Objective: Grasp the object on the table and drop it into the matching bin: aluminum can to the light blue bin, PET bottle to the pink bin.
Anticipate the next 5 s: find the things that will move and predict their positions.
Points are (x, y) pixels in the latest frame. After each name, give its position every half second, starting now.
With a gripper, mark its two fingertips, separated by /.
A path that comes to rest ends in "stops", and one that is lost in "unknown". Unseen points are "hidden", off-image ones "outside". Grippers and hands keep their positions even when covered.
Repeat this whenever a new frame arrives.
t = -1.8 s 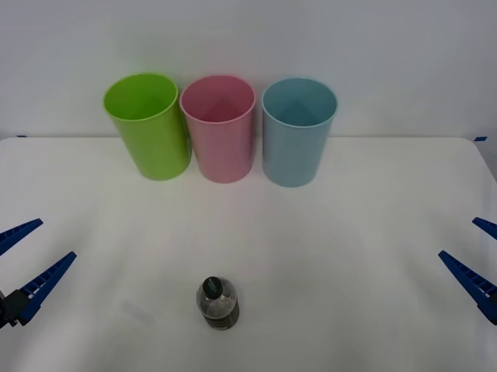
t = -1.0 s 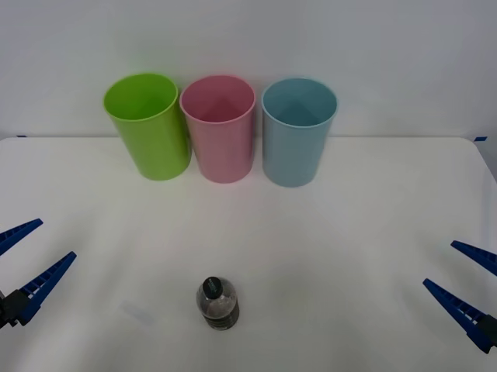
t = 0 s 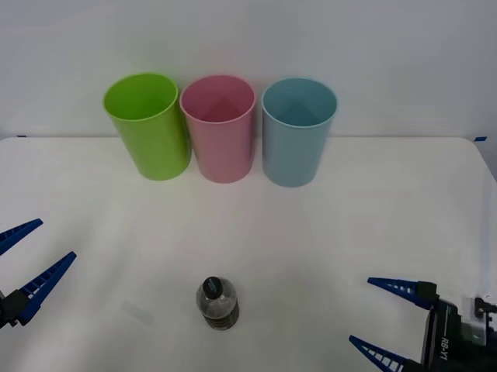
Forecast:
clear PET bottle with black cap: (217, 304) (217, 304) (217, 304) (217, 304) (217, 304) (217, 304) (218, 303) (220, 301) (230, 286) (252, 249) (262, 199)
robot's right gripper: (348, 335)/(364, 282) (301, 335)/(313, 280) (267, 330)/(281, 275) (237, 334)/(253, 278) (215, 334)/(233, 279) (203, 327)/(224, 274) (203, 322)/(222, 278) (211, 302)/(215, 293) (216, 287)/(220, 279) (243, 250)/(248, 243) (257, 197)/(263, 190)

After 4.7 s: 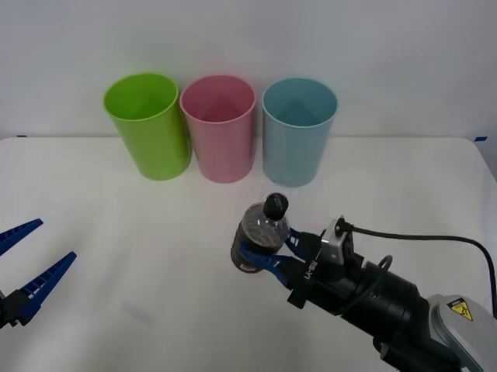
clear PET bottle with black cap: (259, 236) (263, 180) (267, 125) (265, 75) (244, 52) (226, 47) (221, 47) (216, 65) (215, 129) (218, 130) (223, 132)
robot's right gripper: (249, 233)/(254, 226) (257, 178)/(262, 171) (260, 122)/(266, 116) (251, 73)/(258, 68) (231, 51)/(238, 48) (215, 44)/(222, 42) (207, 44)/(215, 41) (195, 49)/(228, 38) (203, 58)/(245, 42) (232, 94)/(271, 70) (267, 150)/(303, 120)

